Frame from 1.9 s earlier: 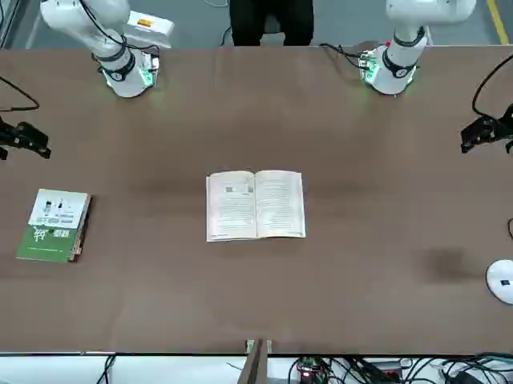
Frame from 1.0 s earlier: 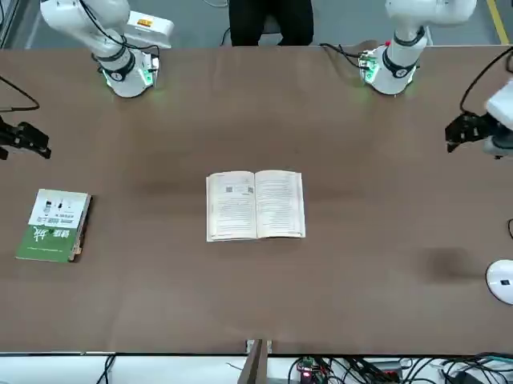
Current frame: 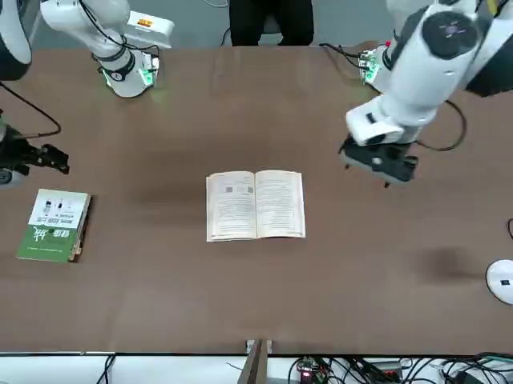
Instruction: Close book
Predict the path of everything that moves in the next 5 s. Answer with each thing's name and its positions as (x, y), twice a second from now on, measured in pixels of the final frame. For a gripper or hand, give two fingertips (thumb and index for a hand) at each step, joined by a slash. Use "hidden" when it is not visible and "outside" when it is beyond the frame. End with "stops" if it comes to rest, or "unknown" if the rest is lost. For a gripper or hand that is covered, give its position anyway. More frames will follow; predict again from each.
left gripper: (67, 173)/(26, 174) (83, 184)/(48, 185) (100, 196)/(69, 196) (120, 206)/(95, 206) (146, 206)/(127, 206) (169, 204)/(155, 205) (186, 208)/(173, 208) (194, 210)/(182, 210) (203, 208)/(192, 208) (212, 206)/(202, 206) (215, 205)/(204, 205)
right gripper: (347, 168)/(386, 186) (321, 178)/(356, 197) (294, 188)/(326, 208) (274, 198)/(303, 218) (269, 204)/(295, 225) (262, 208)/(286, 229) (257, 210)/(280, 232) (256, 211)/(279, 233) stops

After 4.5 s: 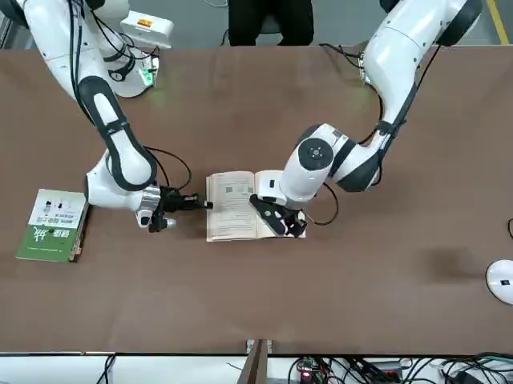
left gripper: (212, 206)/(202, 206) (215, 205)/(204, 205) (217, 205)/(207, 205) (219, 204)/(209, 204) stops
right gripper: (257, 214)/(279, 236) (258, 215)/(279, 237) (258, 216)/(279, 238) (259, 217)/(280, 239) (261, 219)/(282, 242) (262, 221)/(284, 245) (265, 226)/(285, 252) (269, 230)/(289, 256) (272, 231)/(291, 257) (272, 231)/(290, 257) (267, 229)/(285, 255)

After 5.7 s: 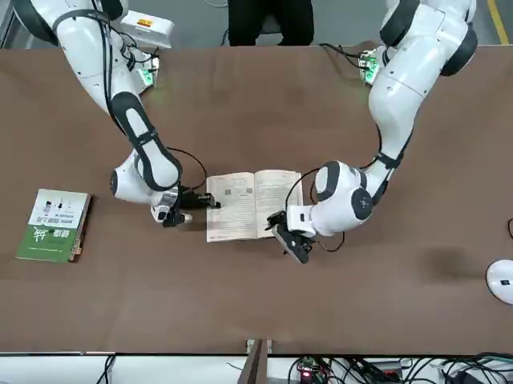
right gripper: (265, 230)/(284, 254) (266, 230)/(284, 252) (263, 226)/(281, 246) (263, 225)/(280, 244) (262, 224)/(279, 241) (263, 223)/(280, 240) (266, 223)/(283, 239) (265, 223)/(282, 239) stops

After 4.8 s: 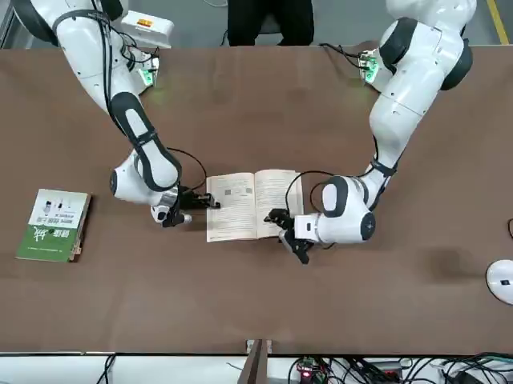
white book with blue title: (256, 206) (255, 204) (254, 203) (254, 201) (251, 200) (248, 199) (246, 199) (240, 200) (232, 204) stops
left gripper: (220, 206)/(212, 205) (220, 206)/(211, 205) (220, 206)/(211, 206) (220, 206)/(211, 206) (219, 206)/(210, 206) (219, 206)/(210, 206) (219, 206)/(210, 206) (219, 207)/(210, 206) (216, 208)/(207, 207) (209, 209)/(199, 208) (202, 211)/(191, 210)
right gripper: (264, 220)/(279, 241) (263, 218)/(278, 239) (262, 216)/(278, 236) (262, 215)/(278, 234) (262, 213)/(279, 232) (261, 211)/(279, 229) (258, 209)/(277, 228) (256, 209)/(276, 227) (256, 209)/(275, 227) (257, 208)/(278, 226) (258, 208)/(280, 224)

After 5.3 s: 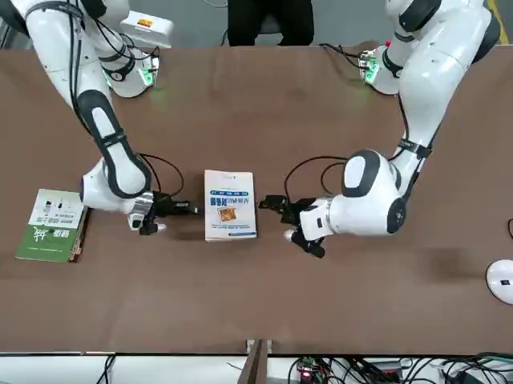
left gripper: (198, 212)/(187, 211) (182, 216)/(167, 216) (165, 221)/(144, 223) (139, 226)/(114, 233) (119, 229)/(91, 242) (103, 230)/(69, 240) (92, 212)/(54, 220) (77, 188)/(36, 193) (61, 171)/(18, 175) (57, 163)/(14, 166) (56, 163)/(13, 166)
right gripper: (259, 207)/(281, 223) (272, 210)/(296, 225) (294, 211)/(323, 224) (333, 201)/(366, 211) (362, 191)/(399, 198) (407, 180)/(447, 185) (440, 169)/(483, 172) (454, 160)/(498, 161) (449, 145)/(492, 145) (447, 132)/(491, 132) (449, 133)/(492, 135)

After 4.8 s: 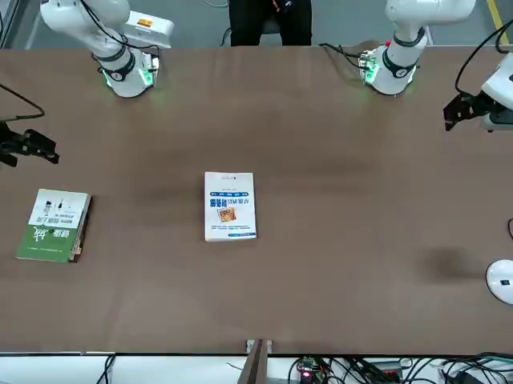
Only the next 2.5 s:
right gripper: (446, 130)/(491, 132) (452, 134)/(495, 136) (455, 132)/(498, 133) (457, 125)/(500, 126) (461, 118)/(504, 117) (461, 122)/(504, 122)
hand on the left: outside outside outside (256, 8)/(248, 18) (255, 7)/(248, 18) (257, 0)/(252, 8)

